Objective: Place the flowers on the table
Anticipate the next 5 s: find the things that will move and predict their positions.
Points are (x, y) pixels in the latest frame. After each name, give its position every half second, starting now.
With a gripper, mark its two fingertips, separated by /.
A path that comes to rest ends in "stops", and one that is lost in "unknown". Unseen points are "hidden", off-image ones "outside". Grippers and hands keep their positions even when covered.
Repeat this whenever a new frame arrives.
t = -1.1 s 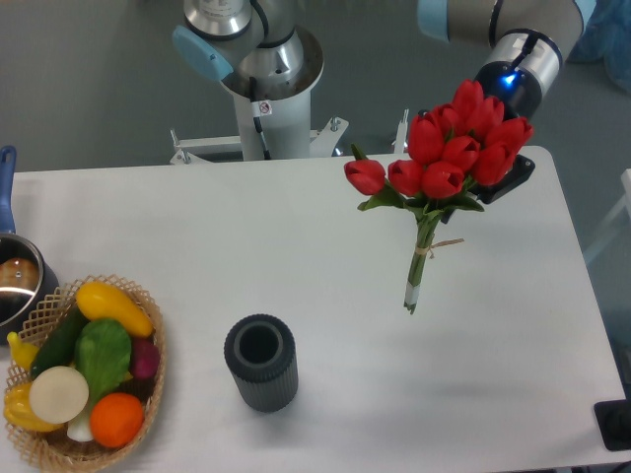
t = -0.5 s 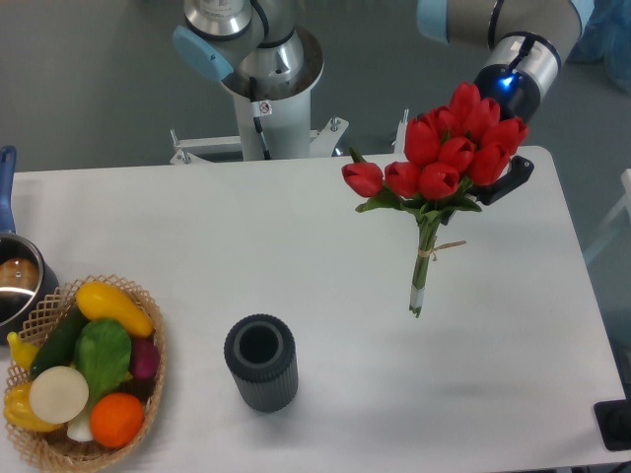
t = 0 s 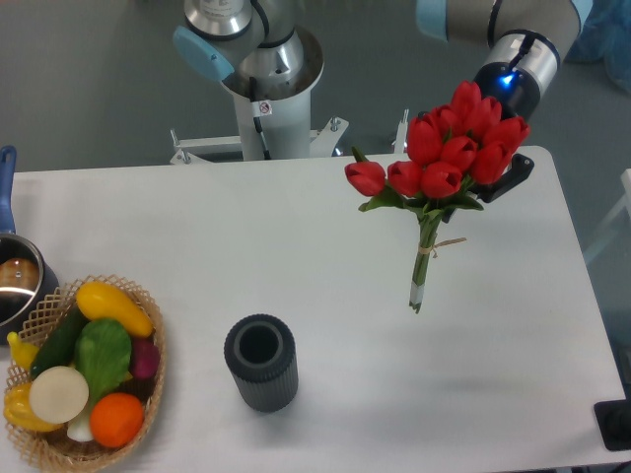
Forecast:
red tulip bouquet: (442, 178) (439, 177) (439, 194) (432, 227) (417, 248) (412, 255) (416, 258) (414, 262) (410, 266) (405, 272) (399, 276)
gripper: (447, 218)/(418, 204) (444, 212)/(415, 198) (453, 216)/(425, 207) (454, 242)/(428, 234) (434, 252)/(411, 243) (429, 249)/(407, 240) (431, 257)/(410, 249) (435, 257)/(414, 249) (431, 257)/(411, 250) (426, 263)/(406, 255) (416, 271)/(397, 262)

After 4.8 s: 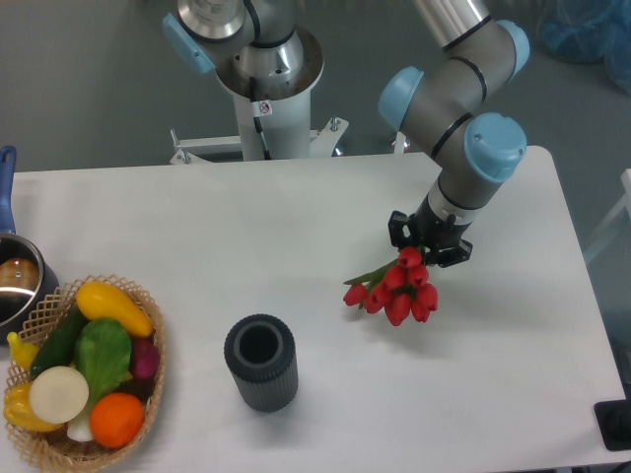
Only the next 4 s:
red tulip bouquet: (401, 275) (397, 278) (395, 281) (397, 284) stops
gripper: (421, 267)/(402, 259) (415, 270)/(397, 262) (413, 274)/(393, 265) (419, 279)/(393, 267) (424, 280)/(394, 266) (459, 283)/(415, 266) (525, 252)/(466, 239) (564, 216)/(501, 209) (587, 165)/(525, 151)

